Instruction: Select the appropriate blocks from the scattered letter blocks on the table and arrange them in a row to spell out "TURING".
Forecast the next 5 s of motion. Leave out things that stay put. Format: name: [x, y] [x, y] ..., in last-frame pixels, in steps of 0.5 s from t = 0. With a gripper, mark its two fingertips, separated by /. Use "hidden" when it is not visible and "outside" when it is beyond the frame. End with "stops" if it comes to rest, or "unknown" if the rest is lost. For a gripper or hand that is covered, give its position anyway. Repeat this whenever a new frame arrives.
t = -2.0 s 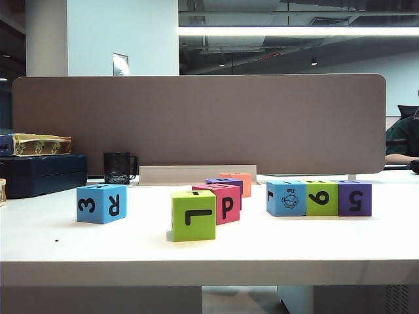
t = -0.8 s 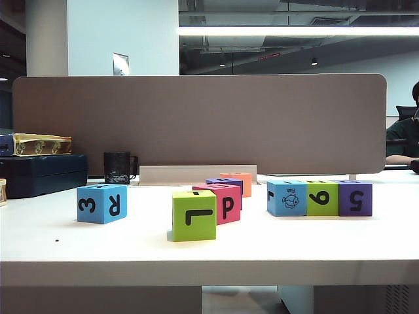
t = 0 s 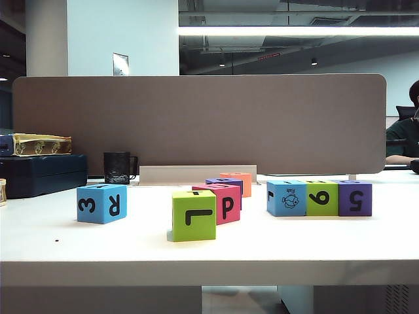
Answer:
robot's left gripper: outside outside outside outside outside outside outside outside outside [15, 97]/[15, 97] [16, 96]/[17, 96]

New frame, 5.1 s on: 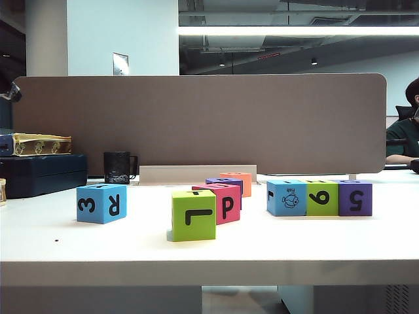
robot's left gripper: [16, 96]/[17, 96] [60, 97]/[60, 97] [85, 108]/[85, 107] [119, 96]/[120, 96] [137, 114]/[138, 114] [147, 112]/[160, 107] [176, 125]/[203, 117] [198, 128]/[225, 121] [210, 128]/[236, 123] [203, 145]/[226, 145] [204, 160]/[224, 168]

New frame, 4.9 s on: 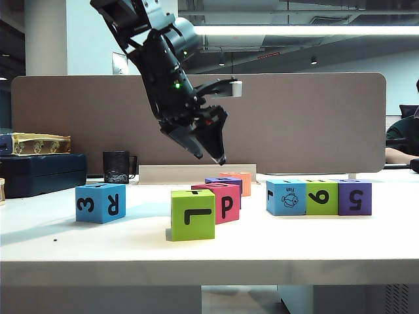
purple block marked 9 and D: [224, 195] [224, 195] [224, 195] [228, 195] [245, 197] [242, 197] [223, 193] [204, 190] stops
robot's left gripper: [203, 157]/[223, 163] [210, 168]/[230, 177] [218, 180]/[234, 188] [220, 182]/[234, 189] [239, 185]/[253, 191] [244, 186]/[263, 195] [239, 157]/[260, 165] [234, 143]/[258, 150] [206, 132]/[236, 138] [192, 132]/[221, 132] [186, 167]/[218, 163]

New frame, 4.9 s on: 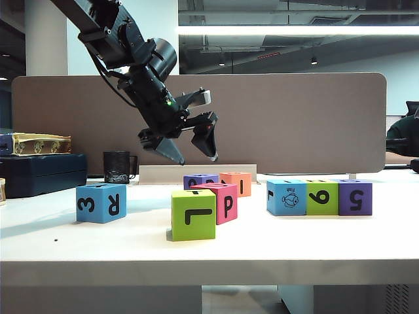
robot's left gripper: [186, 163]/[217, 160] [196, 151]/[232, 136] [158, 166]/[202, 151] [164, 161]/[200, 160] [180, 155]/[213, 153] [194, 183]/[224, 187] [197, 194]/[222, 201] [197, 191]/[210, 201] [203, 185]/[209, 195] [210, 185]/[214, 194] [208, 187]/[212, 197]

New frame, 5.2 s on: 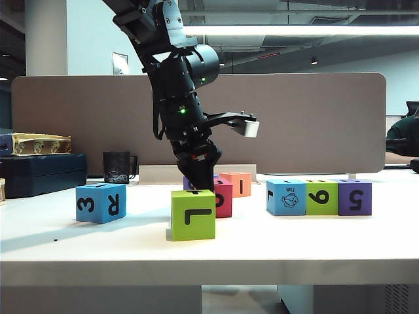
purple block marked 9 and D: [201, 189] [201, 189] [201, 189] [201, 189] [201, 189] [201, 189] [201, 189] [201, 189] [201, 189] [206, 183] [230, 160]
robot's left gripper: [207, 187]/[213, 200] [203, 185]/[209, 202] [200, 167]/[210, 182] [209, 124]/[234, 129] [186, 129]/[212, 130] [189, 113]/[215, 110] [187, 145]/[213, 143] [187, 173]/[214, 172] [187, 182]/[213, 183] [198, 181]/[213, 182] [217, 158]/[236, 154]

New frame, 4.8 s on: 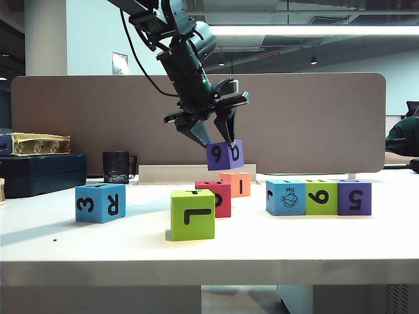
purple block marked 9 and D: [225, 155] [234, 165] [234, 167] [242, 169] [246, 181] [243, 199] stops
pink block marked P: [213, 199] [209, 199] [202, 201] stops
blue block with fish picture and A: [287, 198] [283, 195] [274, 189] [290, 200] [290, 200] [290, 200] [290, 200] [290, 200] [290, 200] [293, 199] [292, 197]
robot's left gripper: [215, 151]/[232, 148] [236, 163]/[258, 158] [224, 165]/[246, 162] [226, 165]/[248, 163] [235, 178]/[257, 175] [227, 183]/[261, 181] [239, 155]/[271, 151] [274, 159]/[295, 158] [277, 173]/[298, 176] [286, 184]/[307, 187] [285, 186]/[307, 189]

